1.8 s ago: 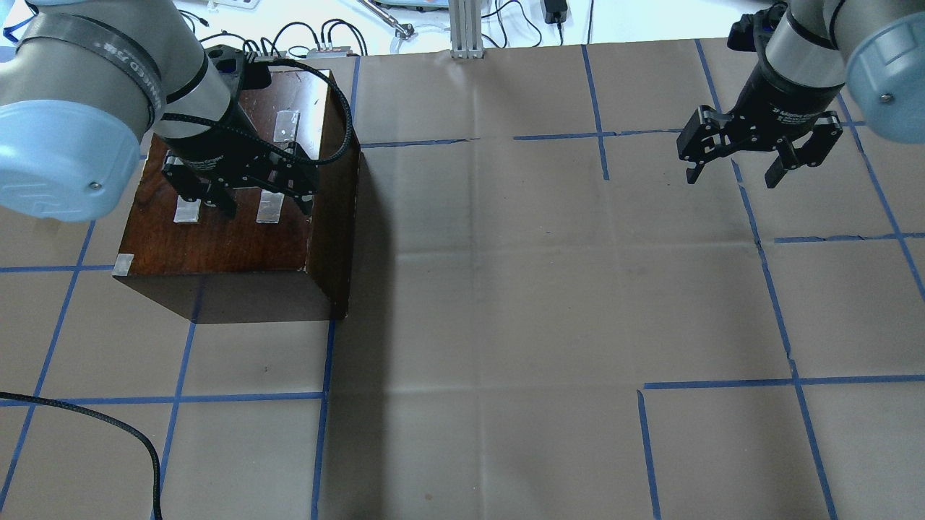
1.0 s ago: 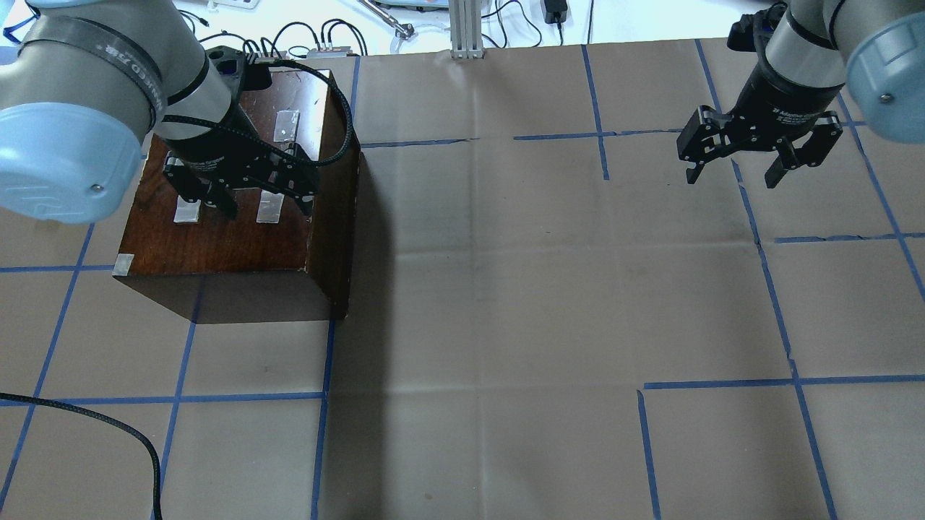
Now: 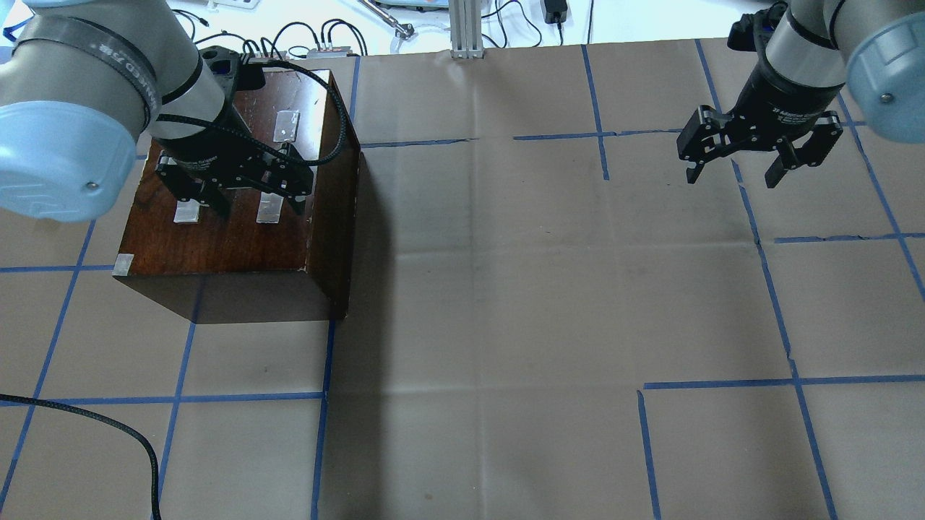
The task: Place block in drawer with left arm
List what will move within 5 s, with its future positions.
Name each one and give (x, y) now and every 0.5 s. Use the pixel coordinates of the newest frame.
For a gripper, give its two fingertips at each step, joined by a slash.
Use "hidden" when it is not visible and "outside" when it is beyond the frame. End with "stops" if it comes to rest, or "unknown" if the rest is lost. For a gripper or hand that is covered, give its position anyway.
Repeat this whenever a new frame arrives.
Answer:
robot's left gripper: (232, 211)/(300, 207) (191, 206)/(259, 199) (90, 202)/(151, 198) (66, 191)/(114, 186) (89, 192)/(127, 179) (111, 196)/(146, 182) (116, 194)/(151, 180) (124, 192)/(158, 180) (129, 194)/(163, 182) (130, 197)/(164, 185) (129, 201)/(163, 189)

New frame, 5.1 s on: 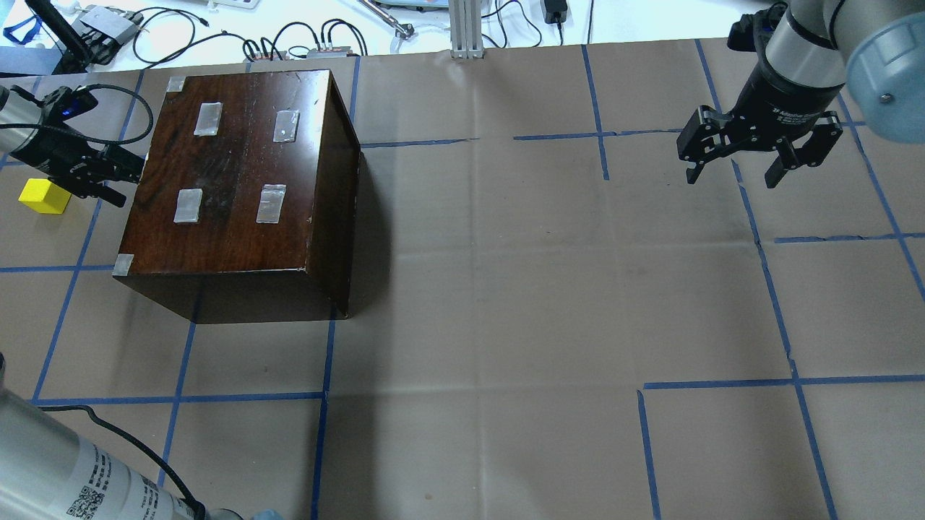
light wooden drawer: hidden (208, 189) (192, 191) (172, 192) (156, 193) (141, 194) (131, 194) stops
robot's left gripper: (127, 202)/(161, 190) (111, 202)/(148, 192) (90, 205)/(129, 196) (67, 212)/(107, 203) (50, 212)/(88, 205) (32, 212)/(71, 206) (21, 208)/(60, 204) (11, 204)/(50, 200) outside/(30, 180) outside/(37, 174) (1, 182)/(43, 183)

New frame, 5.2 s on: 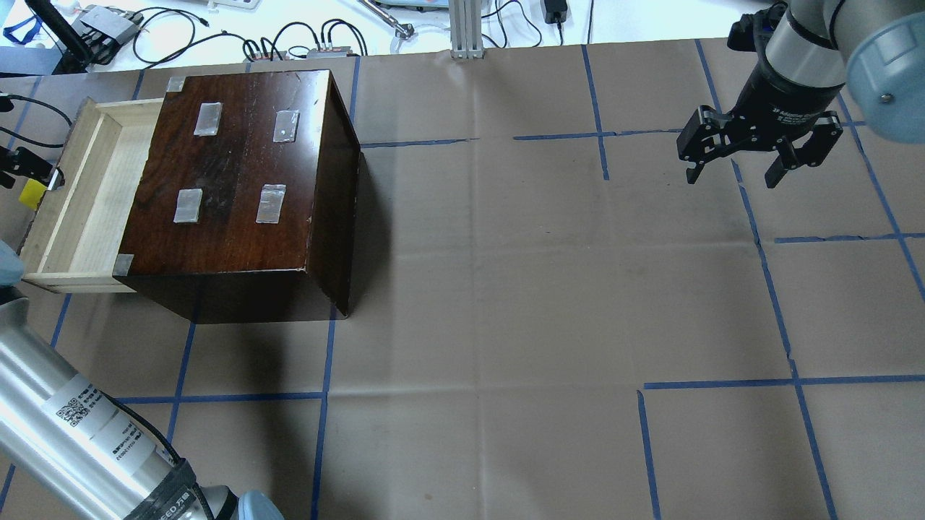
yellow block: (43, 196) (43, 196) (32, 193) (12, 188) hidden (21, 173) (82, 181) (100, 191) (106, 194) stops
robot's left gripper: (13, 184)/(53, 185) (33, 189)/(72, 191) (41, 193)/(70, 195) (19, 186)/(43, 189) outside (22, 169)/(52, 169) (89, 181)/(118, 180) (105, 192)/(133, 191) (107, 194)/(135, 193) (107, 194)/(137, 193) (102, 188)/(137, 185)

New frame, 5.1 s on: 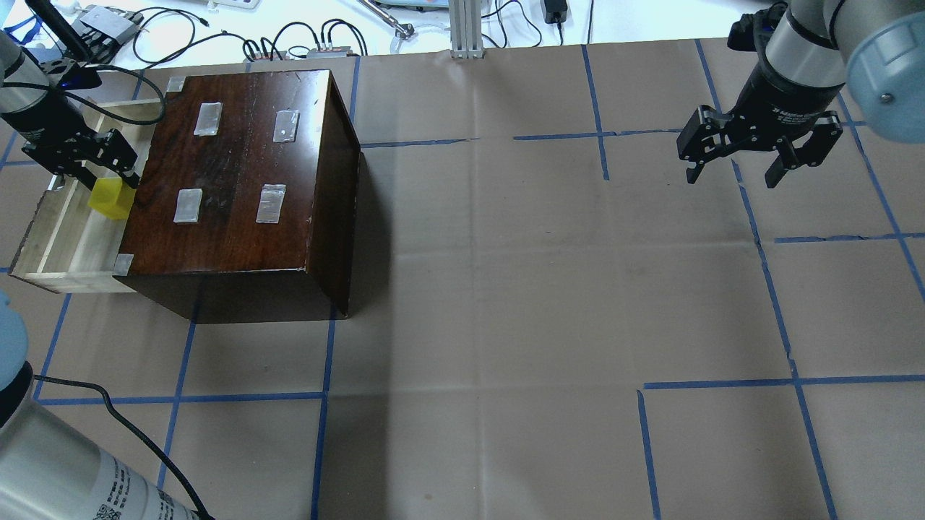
robot's left gripper: (100, 187)/(136, 184) (61, 161)/(115, 156) (117, 141)/(183, 134) (202, 168)/(271, 164) (216, 176)/(285, 175) (243, 179)/(311, 178) stops

